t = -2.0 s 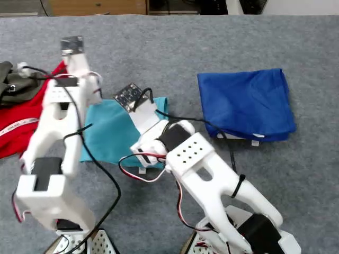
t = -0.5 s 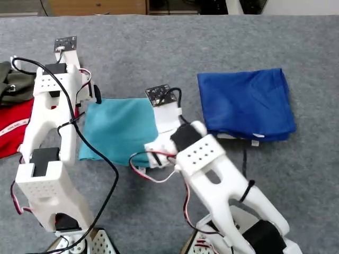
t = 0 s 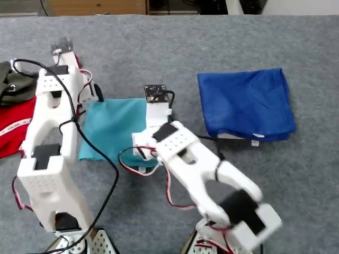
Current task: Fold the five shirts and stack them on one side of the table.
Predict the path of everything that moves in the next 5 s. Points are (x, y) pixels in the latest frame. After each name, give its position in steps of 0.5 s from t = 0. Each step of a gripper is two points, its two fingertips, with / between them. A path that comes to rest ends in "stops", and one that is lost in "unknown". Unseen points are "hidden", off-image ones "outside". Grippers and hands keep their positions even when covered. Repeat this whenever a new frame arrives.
teal folded shirt: (125, 131) (125, 130) (127, 128) (145, 113) (162, 97) (188, 85) (251, 89) (252, 100) (253, 106) stops
left gripper: (102, 103)/(86, 108) (104, 106)/(89, 110) (103, 105)/(92, 110) (118, 90)/(108, 93) (134, 75)/(124, 77) (159, 65)/(149, 67) (219, 74)/(210, 77) (208, 69)/(196, 73) (122, 61)/(108, 65) (59, 78)/(45, 83) (40, 112)/(27, 117)
right gripper: (150, 144)/(165, 141) (150, 142)/(164, 140) (158, 137)/(165, 135) (178, 121)/(185, 120) (198, 106)/(205, 105) (226, 94)/(233, 95) (288, 101)/(295, 103) (284, 109)/(295, 111) (267, 105)/(283, 108) (249, 102)/(265, 103) (236, 102)/(252, 102)

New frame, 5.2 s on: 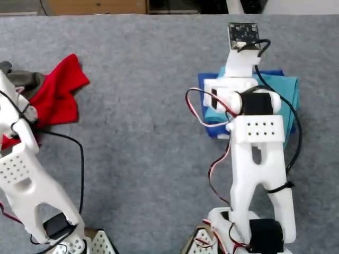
left gripper: (33, 126)/(20, 130) (38, 139)/(22, 143) (49, 142)/(31, 148) (46, 143)/(28, 150) (44, 144)/(26, 152) (25, 158)/(10, 167) (5, 174)/(0, 184) (17, 146)/(4, 156) (29, 141)/(14, 150) (39, 137)/(23, 145) (36, 136)/(25, 143)
right gripper: (231, 103)/(247, 102) (231, 103)/(247, 102) (231, 104)/(247, 103) (224, 105)/(240, 103) (217, 106)/(233, 104) (191, 105)/(206, 102) (172, 103)/(186, 97) (172, 105)/(186, 99) (184, 109)/(197, 104) (194, 113)/(206, 106) (195, 112)/(207, 106)

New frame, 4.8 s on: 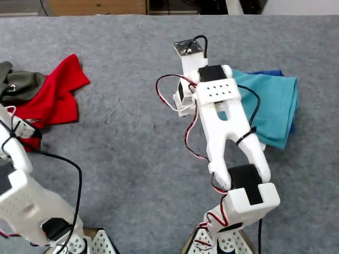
red printed shirt: (39, 110) (38, 110) (43, 120) (45, 126) (47, 133) (50, 139) (62, 143) (93, 156) (121, 167) (128, 168) (130, 168)
olive green shirt: (17, 85) (17, 85) (21, 89) (22, 91) stops
left gripper: (40, 137)/(25, 145) (29, 135)/(24, 140) (56, 149)/(51, 152) (37, 172)/(33, 177) (18, 195)/(15, 201) (2, 210)/(0, 218) (4, 189)/(0, 200) (16, 151)/(6, 163) (46, 122)/(28, 130) (78, 131)/(61, 132) (61, 147)/(46, 146)
right gripper: (195, 111)/(207, 105) (196, 114)/(208, 108) (179, 108)/(191, 102) (140, 120)/(151, 112) (101, 132)/(111, 123) (72, 140)/(80, 131) (95, 138)/(99, 133) (141, 153)/(145, 148) (178, 167)/(184, 162) (191, 159)/(202, 150) (175, 127)/(187, 119)

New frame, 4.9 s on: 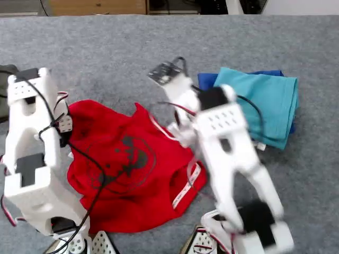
red printed shirt: (130, 168) (130, 168) (130, 168) (121, 162) (97, 167) (90, 168) stops
left gripper: (64, 145)/(49, 143) (53, 155)/(35, 157) (101, 147)/(81, 148) (71, 155)/(56, 155) (38, 182)/(25, 185) (30, 182)/(18, 189) stops
right gripper: (182, 130)/(195, 122) (144, 114)/(155, 107) (139, 112)/(145, 108) (139, 97)/(144, 94) (115, 108)/(121, 104) (120, 102)/(129, 96) (114, 102)/(126, 99) (116, 101)/(128, 99) (115, 102)/(128, 100) (115, 104)/(127, 101) (115, 106)/(124, 103)

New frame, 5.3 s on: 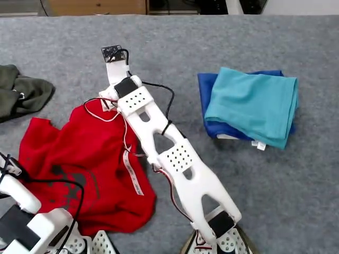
red printed shirt: (90, 168) (92, 164) (112, 155) (132, 147) (129, 151) (129, 151) (127, 148) (123, 141) (124, 124) (133, 93) (128, 93)
left gripper: (31, 182)/(19, 189) (23, 168)/(10, 178) (39, 136)/(26, 146) (56, 105)/(42, 114) (80, 90)/(67, 99) (89, 88)/(77, 97) (84, 87)/(74, 93) (72, 74)/(65, 79) (50, 64)/(45, 67) (14, 58)/(9, 57) (5, 66)/(1, 64)
right gripper: (117, 106)/(122, 104) (129, 87)/(135, 85) (169, 73)/(175, 72) (210, 59)/(216, 59) (184, 76)/(190, 75) (180, 79)/(186, 77) (179, 73)/(185, 72) (179, 58)/(185, 57) (189, 37)/(195, 36) (212, 8)/(220, 6) (199, 2)/(206, 0)

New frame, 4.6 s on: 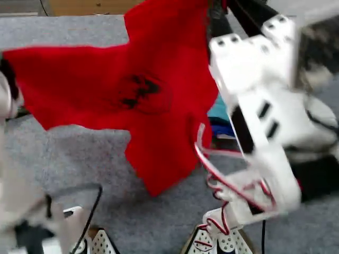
red printed shirt: (135, 87) (126, 95) (118, 102) (110, 110) (109, 103) (117, 125) (117, 135) (117, 137) (117, 138) (118, 138) (119, 139)
left gripper: (6, 57)/(2, 55) (5, 69)/(1, 67) (4, 80)/(1, 78) (3, 92)/(0, 90) (12, 66)/(6, 65) (35, 102)/(30, 103) (50, 114)/(43, 116) (55, 130)/(41, 128) (60, 146)/(40, 141) (60, 144)/(41, 141) (59, 142)/(42, 141)
right gripper: (217, 2)/(225, 0) (194, 2)/(201, 0) (171, 1)/(177, 0) (147, 1)/(154, 0) outside (155, 48)/(160, 44) (163, 88)/(171, 81) (177, 140)/(186, 129) (185, 146)/(195, 134) (173, 150)/(183, 139) (161, 153)/(170, 143)

